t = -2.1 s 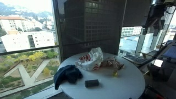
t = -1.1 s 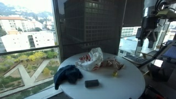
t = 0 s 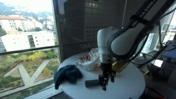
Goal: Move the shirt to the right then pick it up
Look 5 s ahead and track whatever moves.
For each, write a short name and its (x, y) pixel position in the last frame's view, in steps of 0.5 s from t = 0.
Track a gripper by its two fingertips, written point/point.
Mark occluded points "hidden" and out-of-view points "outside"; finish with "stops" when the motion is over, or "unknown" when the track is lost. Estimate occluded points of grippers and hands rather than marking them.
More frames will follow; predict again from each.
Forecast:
dark blue shirt: (68, 75) (68, 75) (68, 75) (68, 75) (68, 75) (68, 75) (67, 75) (69, 73) (75, 69) (82, 65) (89, 63)
gripper: (112, 82)/(104, 90) (95, 80)/(88, 86) (85, 80)/(78, 86) (84, 81)/(77, 88) (80, 80)/(74, 87) (77, 75)/(71, 81) (75, 76)/(70, 80) (72, 74)/(71, 75) (80, 61)/(80, 62) (92, 51)/(92, 52) (99, 46)/(99, 47)

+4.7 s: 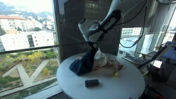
dark blue shirt: (84, 64) (92, 63) (101, 65) (107, 66) (110, 68) (109, 70) (109, 71) stops
gripper: (95, 49)/(94, 50) (102, 44)/(102, 45) (115, 46)/(115, 47) (122, 48)/(122, 48) (128, 47)/(127, 49) (125, 47)/(122, 52) (117, 51)/(111, 55) (118, 51)/(111, 56) (124, 60)/(118, 64) (124, 68)/(118, 72) (121, 71)/(114, 74)

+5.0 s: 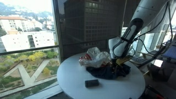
dark blue shirt: (109, 71) (109, 72) (109, 72) (109, 72) (111, 74) (114, 78) stops
gripper: (121, 71)/(114, 74) (120, 71)/(115, 75) (118, 73)/(117, 74) (120, 72)/(120, 72) (125, 71)/(125, 71) (132, 76)/(131, 77) (131, 73)/(125, 77) (126, 74)/(118, 77) (126, 75)/(118, 78) (125, 77)/(119, 79) (124, 76)/(119, 79)

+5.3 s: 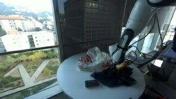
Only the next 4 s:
dark blue shirt: (114, 77) (114, 75) (117, 69) (115, 58) (111, 62) (109, 76) stops
gripper: (124, 76)/(119, 78) (125, 69)/(119, 72) (125, 58)/(120, 60) (123, 42)/(118, 45) (121, 28)/(115, 30) (120, 27)/(114, 28) (119, 44)/(113, 45) (121, 60)/(114, 61) (121, 67)/(113, 69)

